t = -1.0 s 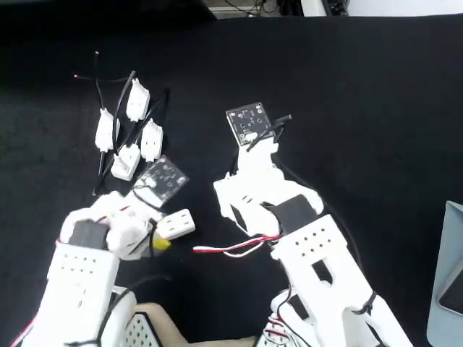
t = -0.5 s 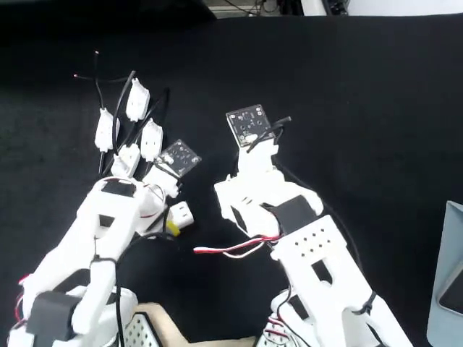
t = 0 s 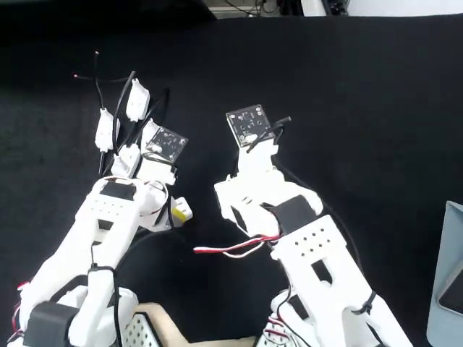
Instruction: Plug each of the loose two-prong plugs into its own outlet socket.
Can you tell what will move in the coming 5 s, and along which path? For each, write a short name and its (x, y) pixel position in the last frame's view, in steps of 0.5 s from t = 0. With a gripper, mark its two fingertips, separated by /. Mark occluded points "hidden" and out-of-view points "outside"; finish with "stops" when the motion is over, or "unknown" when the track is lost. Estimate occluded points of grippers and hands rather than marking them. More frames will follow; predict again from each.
left gripper: (181, 222)/(166, 210) (182, 221)/(165, 209) (182, 219)/(162, 207) (170, 214)/(147, 205) (144, 205)/(119, 205) (139, 205)/(113, 206) (140, 207)/(115, 208) (139, 207)/(113, 208) (135, 206)/(111, 208) stops
right gripper: (242, 187)/(234, 193) (242, 187)/(234, 193) (242, 187)/(234, 193) (230, 189)/(222, 196) (200, 196)/(193, 205) (191, 198)/(183, 207) (191, 197)/(184, 207) (184, 202)/(177, 212) (181, 203)/(174, 213) (179, 198)/(171, 207) (184, 188)/(171, 201)

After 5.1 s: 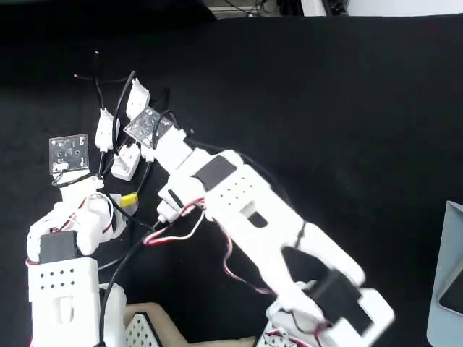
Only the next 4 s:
left gripper: (135, 206)/(110, 208) (130, 204)/(110, 208) (119, 201)/(105, 205) (107, 199)/(98, 202) (115, 203)/(107, 204) (127, 212)/(118, 213) (129, 222)/(120, 223) (129, 225)/(121, 225) (130, 227)/(121, 227)
right gripper: (185, 186)/(171, 200) (228, 192)/(213, 207) (246, 196)/(231, 208) (258, 201)/(244, 208) (268, 204)/(254, 208) (278, 217)/(267, 221) (283, 236)/(273, 239) stops

